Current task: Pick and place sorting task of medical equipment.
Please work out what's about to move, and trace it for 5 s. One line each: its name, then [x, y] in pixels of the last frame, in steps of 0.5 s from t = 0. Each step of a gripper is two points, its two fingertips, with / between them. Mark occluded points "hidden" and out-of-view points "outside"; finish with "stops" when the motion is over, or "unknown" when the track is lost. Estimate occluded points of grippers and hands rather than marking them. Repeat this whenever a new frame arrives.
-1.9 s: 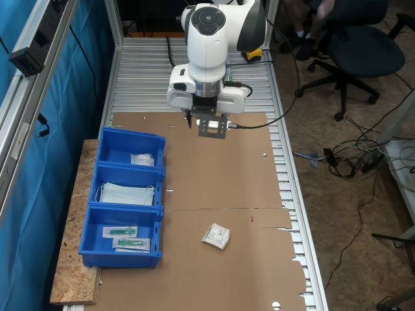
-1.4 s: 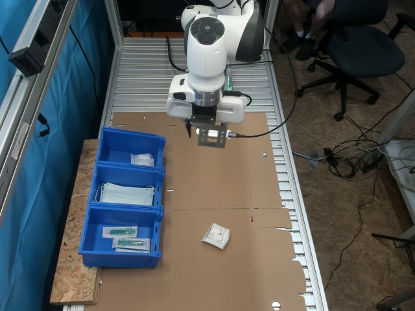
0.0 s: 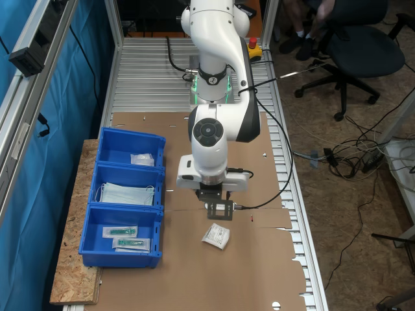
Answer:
gripper: [200, 198]/[226, 200] [201, 210]/[226, 212] [207, 215]/[232, 216] [209, 220]/[233, 221] [209, 227]/[233, 228] [208, 230]/[232, 231] [206, 234]/[230, 235] [205, 237]/[229, 239] stops

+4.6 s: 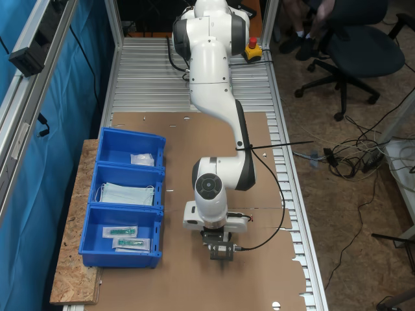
white printed gauze packet: [216, 236] [216, 236] [216, 237] [214, 233] [212, 229] hidden hidden hidden [133, 142] [124, 136] [118, 132]
gripper: [205, 237]/[228, 239] [205, 237]/[228, 239] [208, 237]/[225, 239] [214, 239]/[219, 239] [211, 234]/[216, 235] [197, 211]/[202, 212] [175, 174]/[180, 175] [153, 152]/[158, 154] [132, 139]/[136, 142] [123, 132]/[126, 135] [123, 132]/[126, 135]

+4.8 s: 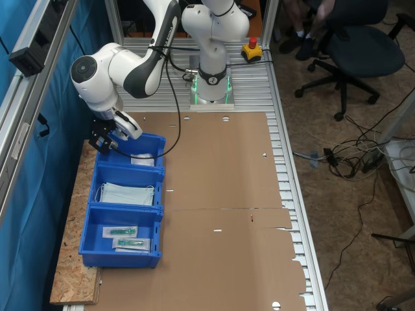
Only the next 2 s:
white printed gauze packet: [118, 132] [118, 132] [127, 147] [134, 157] [134, 157]
gripper: [123, 132]/[126, 135] [123, 132]/[126, 135] [119, 129]/[130, 138] [118, 131]/[136, 143] [141, 149]/[165, 158]

